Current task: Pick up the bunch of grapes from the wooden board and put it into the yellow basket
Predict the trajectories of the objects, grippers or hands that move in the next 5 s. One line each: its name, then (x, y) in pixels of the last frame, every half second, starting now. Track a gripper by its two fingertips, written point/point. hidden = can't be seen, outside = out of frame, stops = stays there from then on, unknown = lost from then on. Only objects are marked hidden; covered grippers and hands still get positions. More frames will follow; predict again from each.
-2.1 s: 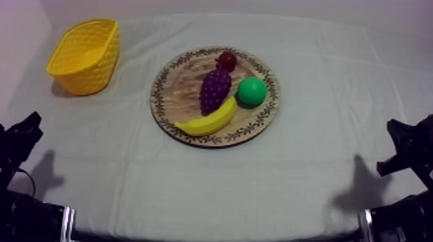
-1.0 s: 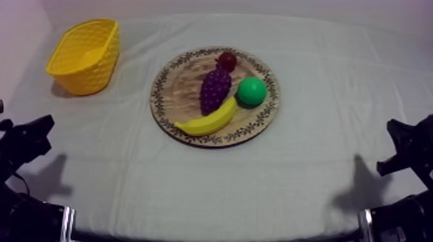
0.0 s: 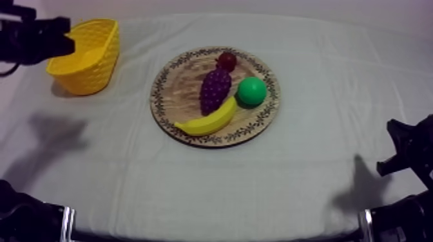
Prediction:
purple bunch of grapes: (215, 89) (215, 89) (215, 89) (215, 89) (215, 89) (215, 89) (215, 90) (215, 90) (216, 91) (213, 88) (212, 79)
robot's left gripper: (76, 46)/(76, 46) (130, 32)/(130, 32) (185, 42)/(185, 42) (210, 45)/(213, 46) (198, 50)/(225, 56) (197, 57)/(229, 67) (199, 73)/(231, 84) (204, 79)/(235, 92) (204, 82)/(233, 95) (202, 81)/(228, 92) (204, 73)/(231, 85)

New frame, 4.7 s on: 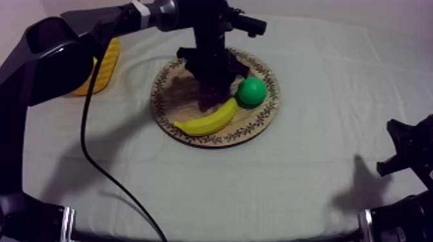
purple bunch of grapes: (213, 87) (212, 74) (189, 53) (166, 33) (121, 21) (82, 17) (72, 24) (77, 38) (85, 54) (88, 57) (89, 57)
robot's left gripper: (202, 79)/(229, 90) (201, 67)/(230, 78) (197, 49)/(228, 60) (165, 26)/(196, 34) (114, 22)/(142, 24) (72, 18)/(98, 15) (60, 20)/(85, 17) (71, 39)/(96, 36) (75, 56)/(100, 53) (73, 49)/(106, 43) (62, 36)/(93, 29)

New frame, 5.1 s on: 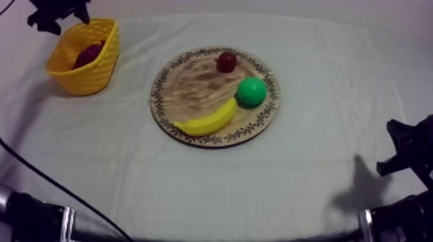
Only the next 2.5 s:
robot's left gripper: (61, 33)/(92, 25) (53, 23)/(80, 17) (48, 45)/(63, 43) (44, 77)/(47, 77) (43, 119)/(44, 119) (38, 118)/(38, 118)

